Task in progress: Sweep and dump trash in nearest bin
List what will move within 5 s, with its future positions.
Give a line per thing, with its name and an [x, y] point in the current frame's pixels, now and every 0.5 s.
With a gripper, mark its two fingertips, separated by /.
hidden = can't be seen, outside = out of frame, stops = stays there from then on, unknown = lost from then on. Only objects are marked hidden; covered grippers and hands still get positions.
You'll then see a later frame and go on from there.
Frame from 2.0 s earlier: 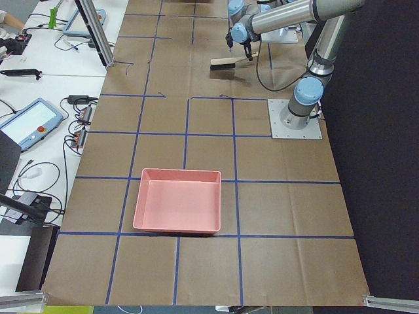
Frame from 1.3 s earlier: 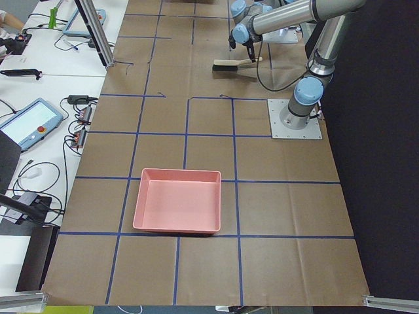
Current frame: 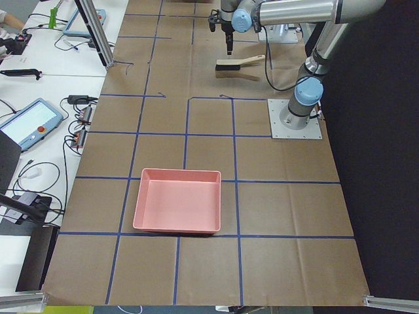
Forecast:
robot's left gripper: [229, 57]/[228, 46] [216, 59]/[216, 47] [216, 48]/[217, 36] [217, 42]/[217, 30] [208, 40]/[208, 27] [207, 40]/[205, 28] [203, 40]/[202, 28] stops

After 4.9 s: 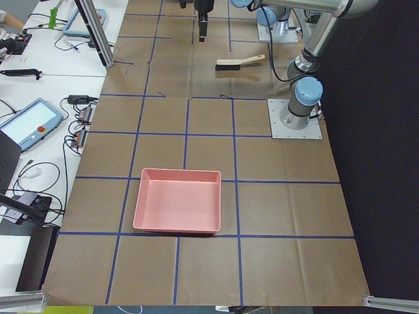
beige dustpan: hidden hidden hidden hidden hidden hidden hidden [168, 8] [169, 17] [170, 34] [171, 52]
robot's right gripper: outside outside outside outside outside outside outside [192, 0]/outside [189, 18]/[188, 15] [188, 39]/[187, 36] [190, 56]/[189, 53]

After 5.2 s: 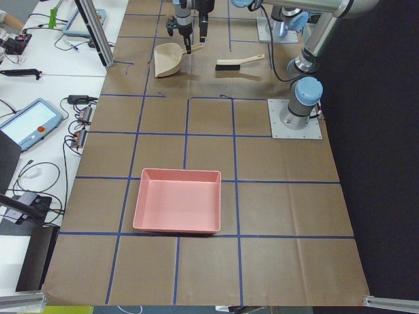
robot's right gripper: [190, 58]/[189, 54] [189, 58]/[189, 55] [188, 58]/[188, 55] [187, 58]/[187, 50] [186, 47]/[186, 38] [192, 23]/[191, 14] [202, 6]/outside outside outside outside outside

